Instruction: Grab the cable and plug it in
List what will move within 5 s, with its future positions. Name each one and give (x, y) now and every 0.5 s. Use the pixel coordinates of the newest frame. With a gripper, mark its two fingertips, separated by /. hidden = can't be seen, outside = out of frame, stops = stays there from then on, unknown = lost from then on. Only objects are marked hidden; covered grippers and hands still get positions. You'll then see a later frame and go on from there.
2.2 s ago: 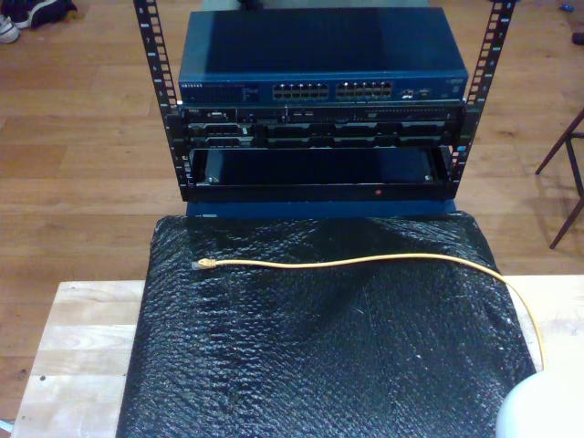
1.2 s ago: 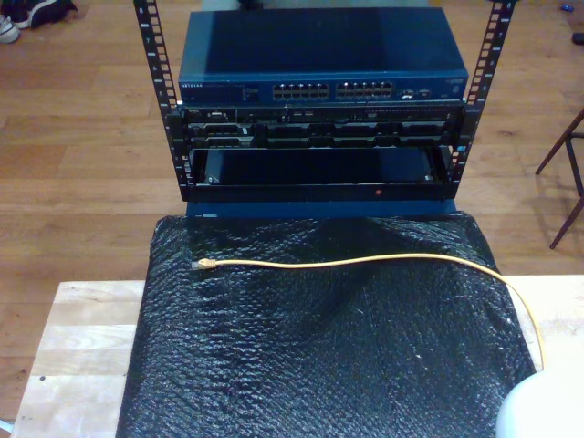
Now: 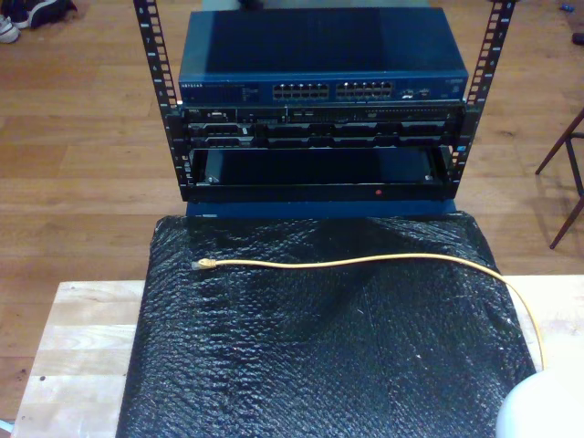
robot's left gripper: outside outside outside outside outside (52, 426)/outside (113, 385)/outside (140, 333)/(112, 389) (132, 289)/(114, 340) (124, 269)/(108, 319) (124, 273)/(108, 322)
robot's right gripper: outside outside outside outside outside outside outside outside outside/(579, 163) (514, 189)/(514, 139) (430, 187)/(430, 140)

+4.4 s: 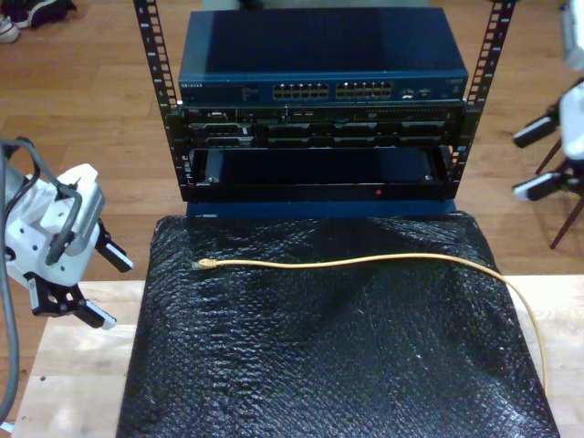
robot's left gripper: (125, 270)/(108, 320) (125, 273)/(109, 323) (122, 278)/(108, 327) (114, 276)/(106, 322) (110, 284)/(103, 329) (79, 281)/(80, 318) stops
robot's right gripper: (532, 195)/(531, 144) (449, 185)/(450, 137) (366, 209)/(362, 163) (287, 248)/(280, 203) (253, 263)/(250, 216) (241, 271)/(239, 227) (228, 276)/(228, 234) (225, 275)/(226, 240) (224, 276)/(224, 247) (224, 273)/(224, 250) (222, 270)/(222, 256)

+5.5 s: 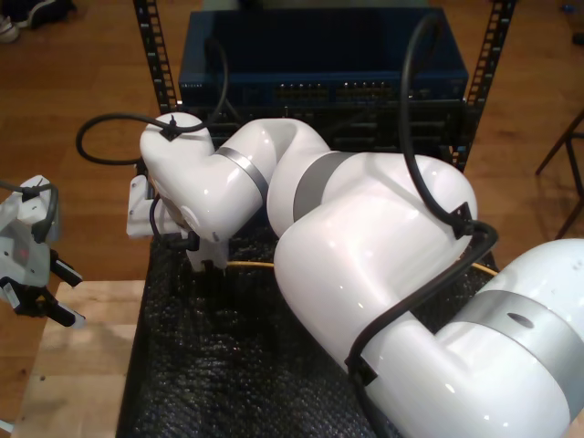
yellow ethernet cable: (388, 258) (388, 258) (388, 255) (418, 255) (447, 260) (465, 260) (477, 260) (478, 261) (473, 269) stops
robot's left gripper: (76, 283)/(78, 319) (76, 283)/(78, 319) (76, 283)/(78, 320) (83, 290)/(82, 325) (102, 288)/(98, 324) (197, 266)/(185, 305) (317, 200)/(302, 245) (329, 182)/(314, 228) (334, 170)/(318, 219) (340, 174)/(324, 217) (343, 186)/(330, 220)
robot's right gripper: (226, 267)/(226, 256) (225, 266)/(225, 258) (222, 255)/(222, 248) (276, 232)/(276, 226) (306, 241)/(306, 234) (351, 225)/(352, 218) (388, 196)/(389, 188) (388, 189)/(389, 181) (373, 213)/(374, 205) stops

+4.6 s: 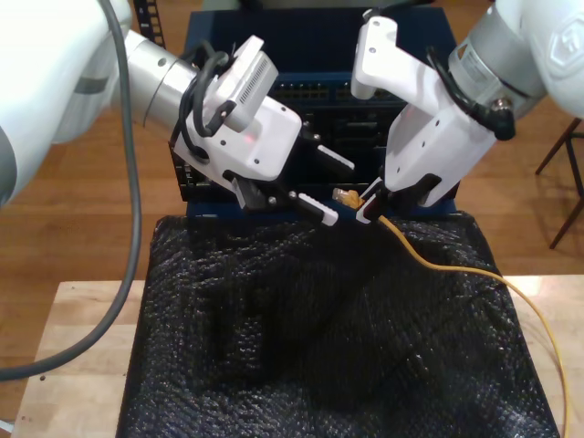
robot's left gripper: (343, 174)/(327, 215) (343, 187)/(331, 219) (340, 192)/(333, 214) (343, 193)/(338, 209) (338, 191)/(333, 207) (338, 197)/(334, 211) (338, 197)/(333, 212) (338, 200)/(335, 210) (337, 203)/(335, 209) (330, 182)/(329, 187) (328, 177)/(326, 180)
robot's right gripper: (371, 214)/(372, 206) (373, 213)/(374, 206) (373, 212)/(374, 205) (373, 213)/(374, 205) (375, 211)/(376, 204) (374, 213)/(375, 206) (374, 216)/(375, 209) (373, 216)/(374, 209) (361, 226)/(362, 179) (378, 196)/(374, 132) (399, 193)/(388, 109)

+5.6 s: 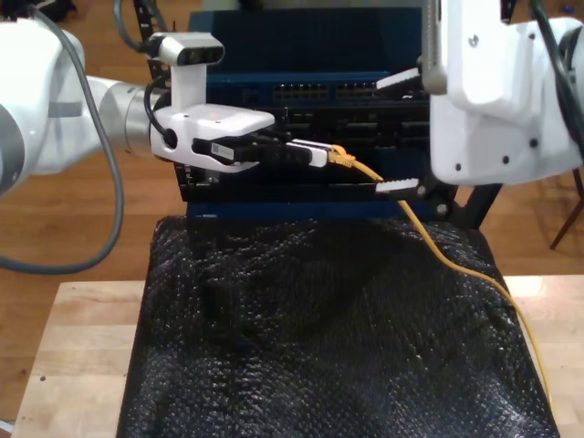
yellow ethernet cable: (448, 263) (443, 266) (443, 257) (436, 260) (435, 259) (435, 258) (434, 258) (434, 257) (433, 256) (436, 251) (439, 247)
robot's left gripper: (322, 161)/(319, 162) (320, 164)/(316, 165) (316, 153)/(310, 153) (310, 155)/(304, 154) (308, 158)/(302, 157) (308, 154)/(302, 154) (308, 155)/(302, 155) (305, 153)/(298, 152) stops
robot's right gripper: (393, 184)/(393, 91) (362, 192)/(363, 98) (351, 193)/(353, 98) (353, 180)/(356, 100) (342, 176)/(343, 117) (337, 174)/(338, 130) (336, 173)/(337, 129) (332, 173)/(333, 128) (332, 171)/(333, 126) (331, 169)/(332, 127) (332, 162)/(334, 123)

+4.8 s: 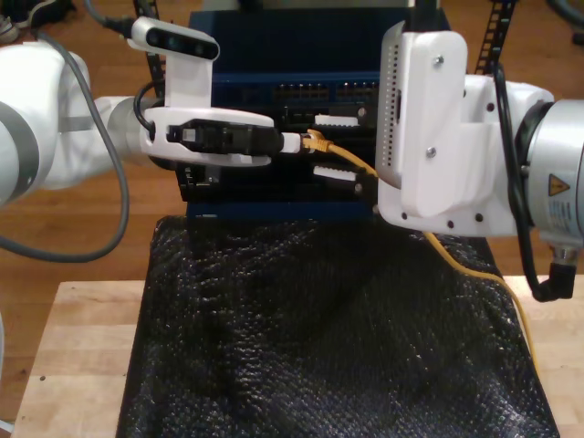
yellow ethernet cable: (438, 248) (442, 246) (445, 245) (454, 242) (461, 228) (469, 214) (476, 199) (525, 196) (528, 215) (519, 229) (519, 233)
robot's left gripper: (301, 153)/(294, 152) (302, 154)/(294, 153) (302, 153)/(294, 152) (302, 154)/(294, 153) (302, 154)/(289, 152) (319, 135)/(259, 132) (245, 84)/(215, 85) (177, 146)/(172, 159) (88, 204)/(77, 239) (33, 336)/outside outside
robot's right gripper: (331, 166)/(332, 126) (331, 162)/(332, 124) (330, 159)/(331, 130) (326, 155)/(327, 138) (327, 153)/(328, 140) (328, 146)/(329, 134) (379, 102)/(382, 91) (449, 132)/(452, 123) (456, 170)/(458, 162) (454, 197)/(455, 189) (453, 203)/(455, 195)

